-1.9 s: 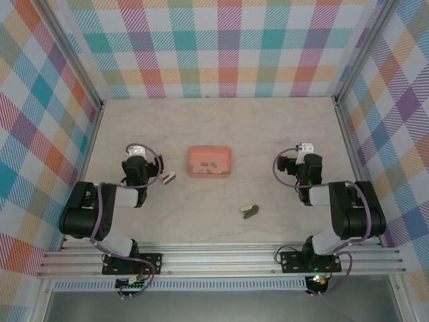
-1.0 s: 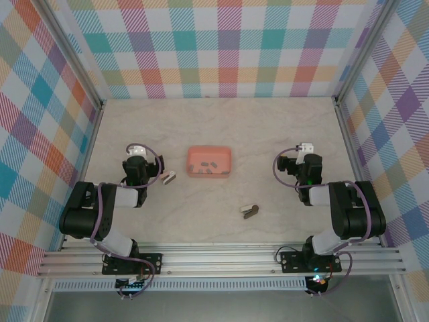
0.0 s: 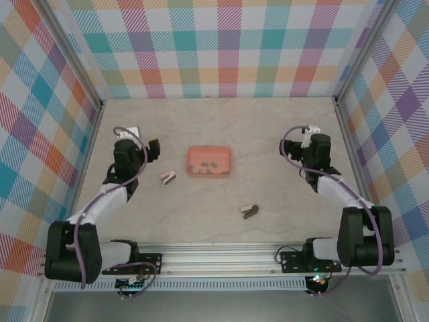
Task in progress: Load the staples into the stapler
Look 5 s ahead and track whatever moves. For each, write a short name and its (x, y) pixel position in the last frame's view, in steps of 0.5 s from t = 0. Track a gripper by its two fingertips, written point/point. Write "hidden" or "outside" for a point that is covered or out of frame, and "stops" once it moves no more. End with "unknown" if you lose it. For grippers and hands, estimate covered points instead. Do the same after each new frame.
brown and cream stapler: (249, 211) (249, 211) (249, 211) (249, 211) (249, 211) (248, 205) (239, 193) (225, 180) (214, 169) (214, 168) (212, 166)
robot's left gripper: (131, 143)/(153, 141) (154, 153)/(172, 160) (171, 170)/(182, 184) (172, 172)/(183, 187) (173, 174)/(183, 189) (173, 174)/(184, 188) (185, 172)/(196, 179) (200, 170)/(210, 171) (206, 169)/(213, 170) stops
robot's right gripper: (285, 141)/(308, 143) (275, 145)/(295, 143) (252, 197)/(259, 176) (255, 216)/(251, 196) (253, 217)/(249, 204) (252, 211)/(250, 204) (235, 181)/(237, 174) (217, 174)/(220, 167) (214, 171)/(217, 163) (213, 171)/(216, 163) (213, 173)/(219, 160)

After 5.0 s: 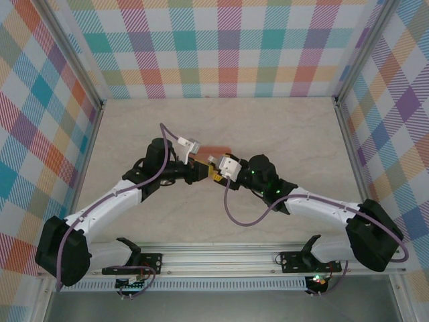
brown and cream stapler: (212, 166) (209, 166) (204, 174) (204, 174) (206, 174) (212, 175) (215, 164) (216, 161) (216, 162) (221, 163) (227, 164)
robot's left gripper: (209, 167)/(212, 169) (204, 168)/(207, 172) (201, 173)/(202, 178) (200, 173)/(202, 178) (201, 174)/(202, 179) (201, 176)/(203, 181) (205, 167)/(207, 171) (207, 162)/(209, 167) (207, 163)/(210, 167) (208, 162)/(214, 173) (225, 166)/(230, 178)
robot's right gripper: (213, 173)/(219, 160) (217, 169)/(229, 155) (209, 176)/(225, 169) (203, 176)/(219, 170) (206, 173)/(222, 168) (225, 174)/(240, 175) (228, 159)/(238, 162) (222, 153)/(227, 156) (224, 152)/(225, 153) (231, 147)/(234, 146) (232, 157)/(235, 156)

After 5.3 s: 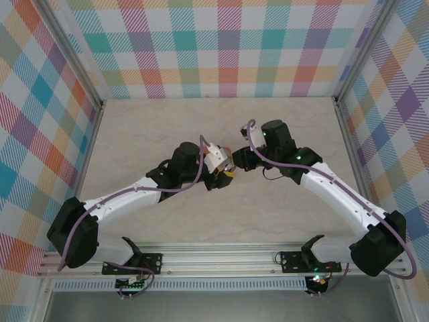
brown and cream stapler: (231, 165) (231, 163) (229, 159) hidden hidden hidden hidden hidden hidden (248, 178) (248, 178)
robot's left gripper: (229, 165)/(234, 175) (229, 163)/(235, 171) (232, 161)/(235, 166) (246, 164)/(252, 166) (247, 172)/(252, 173) (246, 176)/(251, 176) (243, 178)/(252, 178) (242, 172)/(255, 172) (191, 160)/(206, 160) (159, 166)/(171, 173) (162, 172)/(171, 180)
robot's right gripper: (232, 157)/(235, 156) (231, 158)/(234, 157) (229, 157)/(239, 154) (274, 143)/(287, 151) (281, 149)/(293, 158) (284, 153)/(296, 162) (284, 154)/(297, 162) (281, 154)/(292, 162) (252, 159)/(264, 161) (232, 163)/(245, 161) (233, 163)/(247, 161)

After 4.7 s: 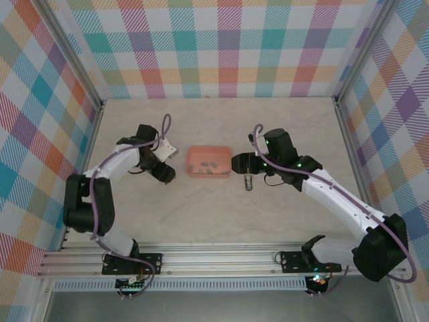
pink and white stapler: (168, 177) (168, 177) (168, 177) (170, 172) (184, 172) (192, 172) (193, 175) (195, 174) (195, 174) (199, 173) (212, 167)
robot's left gripper: (160, 169)/(171, 177) (161, 174)/(169, 181) (160, 176)/(166, 182) (161, 177)/(164, 182) (179, 170)/(180, 177) (185, 173)/(186, 180) (186, 175)/(187, 182) (187, 174)/(188, 181) (188, 174)/(188, 181) (188, 172)/(189, 181) (184, 166)/(190, 180)
robot's right gripper: (231, 163)/(245, 161) (234, 162)/(248, 160) (234, 162)/(248, 160) (233, 164)/(247, 162) (213, 166)/(222, 163) (196, 174)/(204, 172) (197, 171)/(207, 170) (198, 171)/(207, 171) (195, 175)/(201, 176) (195, 175)/(198, 176) (216, 169)/(218, 167)

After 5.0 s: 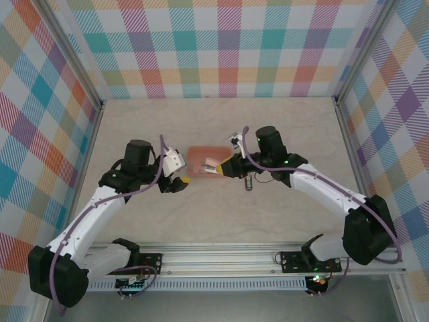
pink and white stapler: (213, 166) (210, 170) (205, 170) (204, 170) (203, 170) (202, 172) (199, 175) (199, 175) (203, 175) (207, 174) (207, 173)
robot's left gripper: (184, 166)/(190, 180) (194, 168)/(197, 182) (198, 168)/(199, 181) (199, 169)/(200, 178) (199, 172)/(199, 177) stops
robot's right gripper: (217, 169)/(219, 167) (216, 173)/(216, 168) (210, 173)/(209, 168) (209, 174)/(208, 169) (209, 174)/(208, 169) (208, 174)/(207, 161) (200, 180)/(198, 166) (197, 179)/(196, 172) (203, 174)/(202, 170) (224, 170)/(224, 165) (230, 169)/(236, 161)

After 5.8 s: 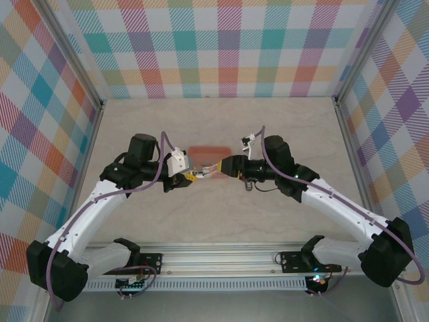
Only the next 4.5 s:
pink and white stapler: (207, 172) (206, 172) (212, 170) (236, 172) (253, 174) (264, 176) (261, 179) stops
robot's left gripper: (195, 172)/(196, 177) (195, 172)/(196, 177) (193, 167)/(196, 182) (189, 162)/(197, 175) (188, 164)/(197, 175) (191, 167)/(199, 178) (195, 167)/(202, 177) (196, 166)/(203, 176) (199, 160)/(206, 170) (209, 153)/(217, 159)
robot's right gripper: (217, 167)/(224, 170) (216, 166)/(220, 168) (221, 165)/(223, 165) (245, 161)/(246, 159) (260, 170)/(260, 167) (263, 168)/(263, 166) (262, 172)/(262, 170) (260, 171)/(260, 169) (259, 169)/(259, 162) (253, 148)/(260, 141)

